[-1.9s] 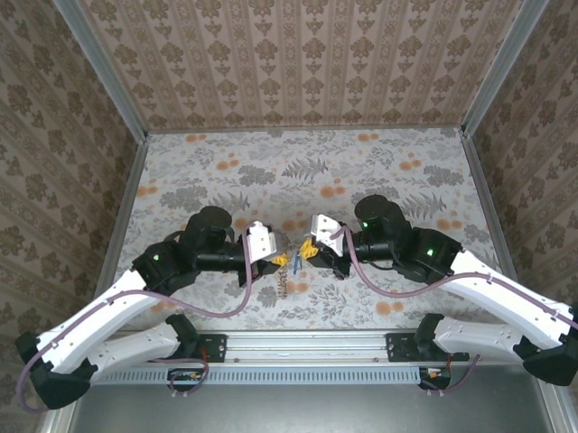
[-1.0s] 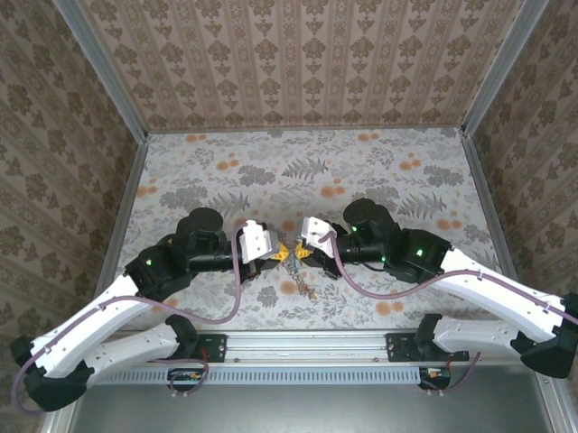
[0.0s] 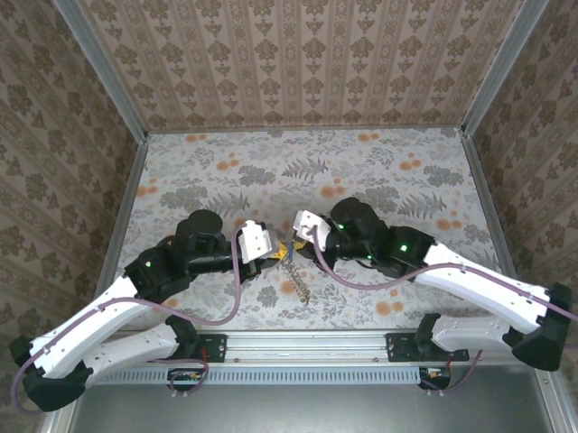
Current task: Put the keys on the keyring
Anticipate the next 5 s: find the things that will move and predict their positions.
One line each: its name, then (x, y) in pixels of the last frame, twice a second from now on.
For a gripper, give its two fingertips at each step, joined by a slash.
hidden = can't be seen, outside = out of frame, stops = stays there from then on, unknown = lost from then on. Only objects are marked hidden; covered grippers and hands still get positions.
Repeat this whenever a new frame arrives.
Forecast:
large metal keyring with small rings: (289, 266) (286, 262) (283, 257) (275, 255) (270, 257) stops
key with blue tag: (291, 252) (295, 240) hidden hidden hidden (323, 278) (323, 278) (323, 278) (323, 278) hidden (309, 259)
robot's left gripper: (285, 251)/(285, 251) (284, 248)/(284, 248) (276, 243)/(276, 243) (272, 242)/(272, 242) (268, 243)/(268, 243) (264, 242)/(264, 242) stops
robot's right gripper: (295, 244)/(295, 244) (291, 260)/(291, 259) (312, 235)/(312, 235) (317, 239)/(318, 238) (322, 257)/(323, 257) (325, 273)/(326, 272) (323, 271)/(332, 264) (325, 271)/(330, 266) (326, 269)/(326, 269) (318, 252)/(318, 251) (310, 258)/(311, 257)

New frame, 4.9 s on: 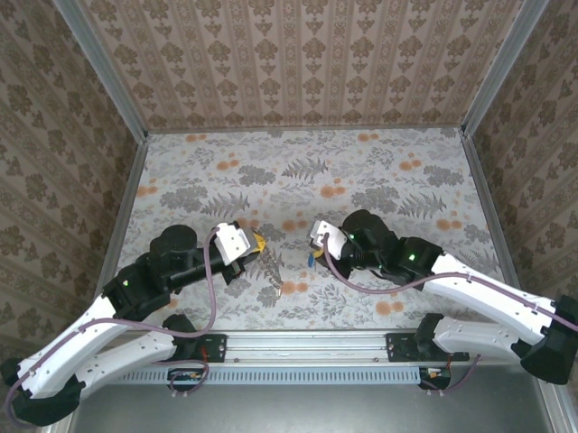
large metal keyring with small rings: (269, 260) (275, 271) (279, 281) stops
key with blue tag: (312, 258) (300, 264) (293, 266) (289, 269) stops
robot's left gripper: (263, 242)/(263, 242) (273, 256)/(273, 256) (279, 268)/(279, 268) stops
robot's right gripper: (315, 254)/(315, 253) (304, 257)/(304, 256) (293, 259)/(293, 258) (291, 262)/(291, 261) stops

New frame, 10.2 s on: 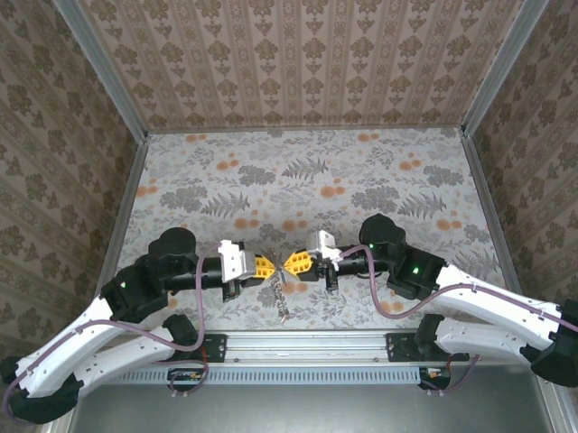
large metal keyring with small rings: (278, 284) (278, 284) (278, 284) (278, 287) (264, 274) (244, 254) (206, 227) (198, 230) (196, 229) (195, 227) (199, 223)
key with blue tag: (284, 274) (283, 274) (283, 273) (278, 277) (267, 307) (255, 347) (254, 352) stops
robot's left gripper: (274, 270)/(274, 270) (274, 270)/(274, 270) (273, 269)/(273, 269) (273, 272)/(273, 272) (271, 266)/(271, 266) (241, 232)/(241, 232) (194, 213)/(194, 213) (183, 214)/(183, 214) (186, 211)/(186, 211) (181, 209)/(181, 209) (181, 207)/(181, 207)
robot's right gripper: (285, 267)/(285, 267) (284, 267)/(284, 266) (283, 264)/(283, 263) (283, 259)/(283, 258) (289, 258)/(290, 249) (294, 284)/(306, 262) (271, 327)/(278, 306) (253, 340)/(257, 322) (252, 344)/(256, 334) (255, 349)/(259, 337) (256, 346)/(258, 339)

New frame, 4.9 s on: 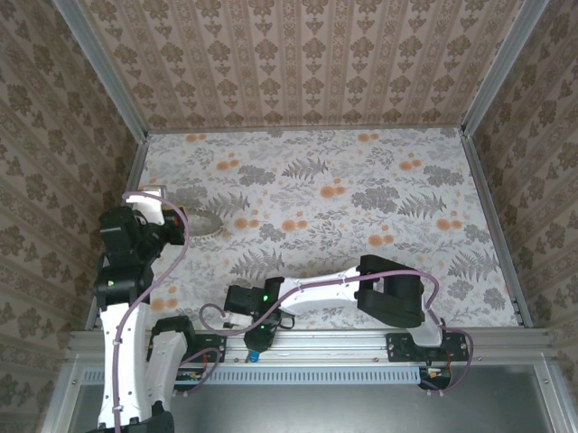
large metal keyring with small rings: (199, 223) (198, 226) (197, 223) (197, 223) (198, 226) (198, 223) (198, 223) (198, 223) (199, 224) (201, 224) (234, 235)
key with blue tag: (253, 354) (252, 354) (257, 344) (266, 326) (281, 296) (293, 292) (293, 292) (293, 292) (290, 292) (292, 292) (299, 277)
robot's left gripper: (181, 207)/(181, 207) (180, 207)/(180, 207) (180, 207)/(180, 207) (181, 207)/(181, 207) (182, 207)/(182, 207) (183, 206)/(183, 206) (183, 205)/(183, 205) (183, 205)/(183, 205) (183, 205)/(183, 205) (183, 205)/(183, 205) (219, 211)/(219, 211)
robot's right gripper: (256, 346)/(259, 339) (255, 344)/(257, 341) (257, 341)/(257, 341) (273, 307)/(274, 306) (288, 279)/(289, 278) (286, 283)/(291, 277) (286, 283)/(291, 277) (286, 283)/(290, 278) (286, 282)/(289, 279) (283, 281)/(283, 281) (291, 268)/(291, 268)

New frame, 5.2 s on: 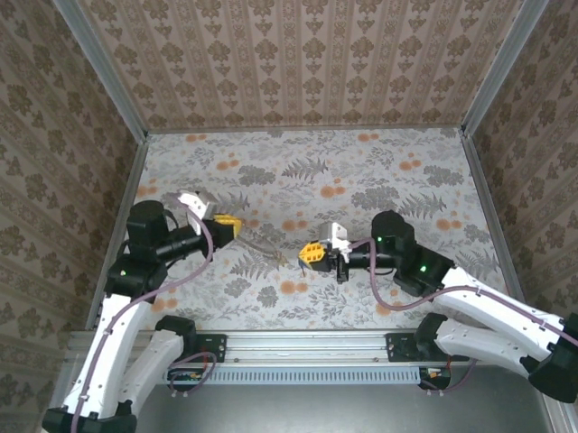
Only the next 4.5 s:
large metal keyring with small rings: (255, 243) (252, 246) (249, 249) (243, 251) (240, 249) (245, 246) (245, 245) (239, 246) (239, 246) (252, 250)
key with blue tag: (302, 267) (305, 273) (308, 280) (310, 282) (311, 282) (311, 282) (311, 282) (311, 282) (311, 283) (315, 269)
robot's left gripper: (239, 222)/(239, 222) (249, 232)/(249, 232) (238, 229)/(238, 229) (234, 225)/(234, 225) (232, 223)/(232, 223) (232, 223)/(232, 223) (230, 223)/(230, 223) (230, 222)/(230, 222) (230, 222)/(230, 222) (236, 225)/(236, 225)
robot's right gripper: (300, 257)/(300, 256) (299, 246)/(299, 245) (305, 267)/(306, 267) (305, 269)/(310, 268) (302, 261)/(308, 258) (310, 271)/(317, 267) (305, 269)/(312, 265) (308, 272)/(313, 269) (309, 271)/(309, 271) (311, 260)/(311, 260)

